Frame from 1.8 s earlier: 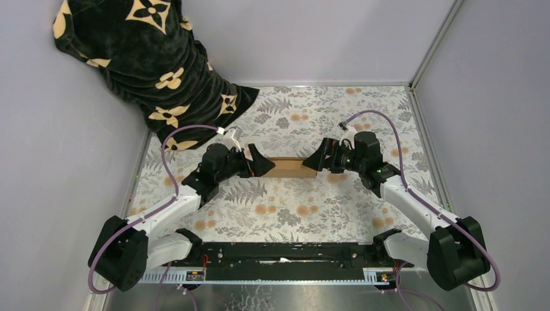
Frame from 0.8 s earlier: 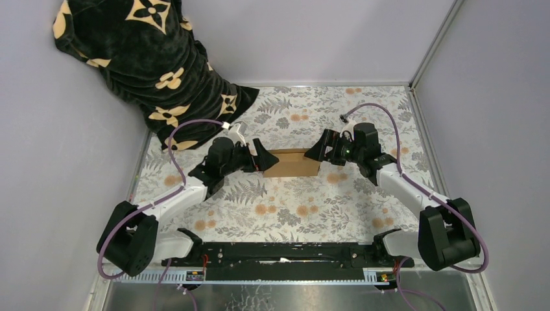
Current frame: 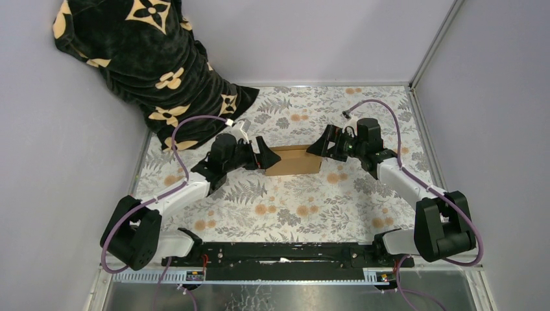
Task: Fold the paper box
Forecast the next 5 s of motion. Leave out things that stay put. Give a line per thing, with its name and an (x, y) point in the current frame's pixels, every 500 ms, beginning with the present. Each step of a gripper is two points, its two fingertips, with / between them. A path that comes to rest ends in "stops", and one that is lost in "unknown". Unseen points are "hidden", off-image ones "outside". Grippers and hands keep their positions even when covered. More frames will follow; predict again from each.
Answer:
robot's left gripper: (265, 158)/(281, 157) (263, 156)/(279, 156) (262, 155)/(278, 154) (262, 155)/(277, 154) (262, 155)/(277, 155) (260, 155)/(276, 154) (259, 155)/(275, 155) (259, 158)/(274, 157) (258, 158)/(274, 157) (244, 153)/(262, 151) (237, 149)/(253, 148)
robot's right gripper: (307, 150)/(321, 153) (306, 150)/(320, 154) (305, 149)/(319, 152) (305, 149)/(319, 153) (306, 149)/(319, 152) (306, 149)/(319, 152) (306, 149)/(319, 152) (306, 149)/(320, 152) (309, 149)/(323, 152) (324, 144)/(340, 147) (341, 142)/(359, 148)

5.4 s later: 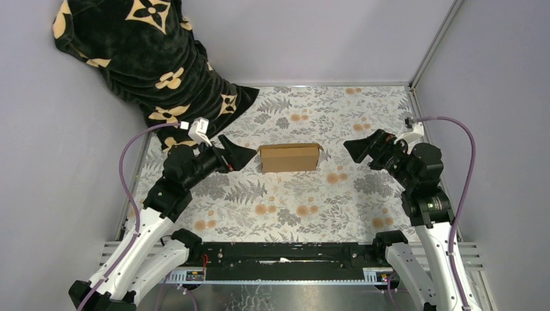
robot's left gripper: (241, 152)/(257, 151) (244, 141)/(262, 141) (247, 129)/(255, 130) (256, 130)/(256, 130) (262, 134)/(262, 134) (262, 135)/(270, 138) (257, 139)/(265, 141) (258, 146)/(266, 148) (259, 147)/(265, 149) stops
robot's right gripper: (346, 141)/(364, 145) (345, 137)/(360, 138) (328, 145)/(339, 142) (323, 144)/(329, 141) (320, 145)/(326, 142) stops

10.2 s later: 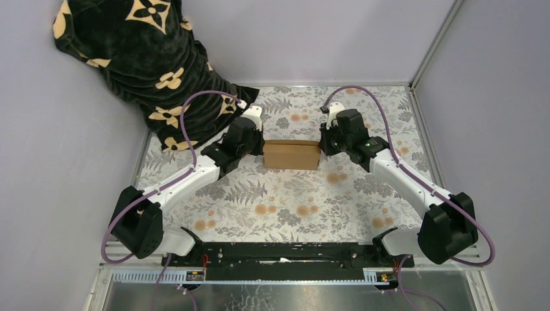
robot's right gripper: (319, 145)/(319, 145) (319, 145)/(319, 145) (319, 144)/(319, 144) (319, 144)/(319, 144) (319, 144)/(319, 144) (320, 145)/(320, 145) (321, 146)/(321, 146) (321, 145)/(321, 145) (321, 146)/(321, 146) (321, 149)/(322, 149) (320, 156)/(327, 154)

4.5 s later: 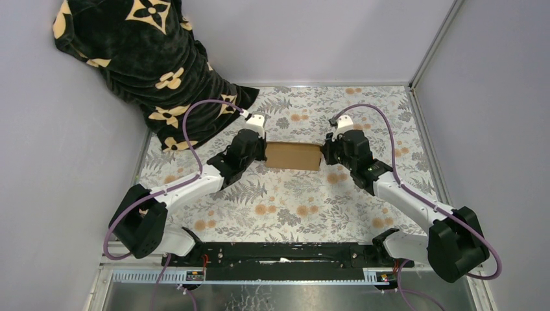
brown cardboard box: (293, 156) (297, 159) (299, 161) (301, 162) (302, 163) (304, 164) stops
robot's left gripper: (267, 144)/(267, 144) (272, 147)/(272, 147) (273, 148)/(273, 148) (275, 148)/(275, 148) (276, 148)/(276, 148) (281, 149)/(281, 149) (285, 148)/(285, 148) (284, 148)/(286, 148) (280, 147)/(288, 151) (280, 149)/(291, 154) (280, 159)/(287, 163)
robot's right gripper: (321, 149)/(321, 149) (320, 155)/(327, 153) (319, 157)/(329, 155) (321, 153)/(333, 151) (321, 156)/(333, 154) (320, 151)/(334, 148) (321, 155)/(327, 152) (320, 158)/(324, 156) stops

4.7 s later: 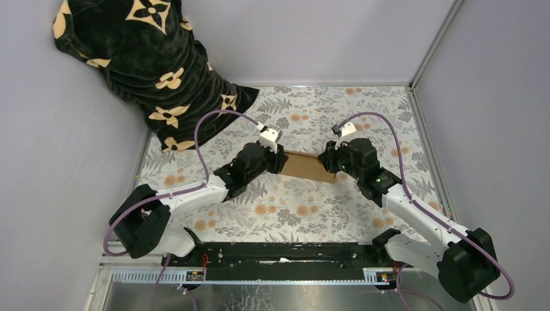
robot's left gripper: (282, 154)/(289, 157) (280, 162)/(286, 165) (278, 155)/(284, 158) (283, 148)/(289, 150) (279, 136)/(285, 138) (281, 142)/(286, 143) (281, 142)/(286, 143) (281, 142)/(286, 143) (279, 144)/(284, 145) (277, 146)/(282, 146) (274, 146)/(280, 146)
robot's right gripper: (319, 156)/(322, 155) (317, 155)/(320, 153) (314, 155)/(317, 153) (312, 155)/(315, 154) (312, 156)/(315, 155) (311, 157)/(314, 156) (315, 161)/(319, 159) (320, 161)/(322, 161) (320, 160)/(323, 159) (322, 150)/(324, 150) (329, 151)/(331, 151)

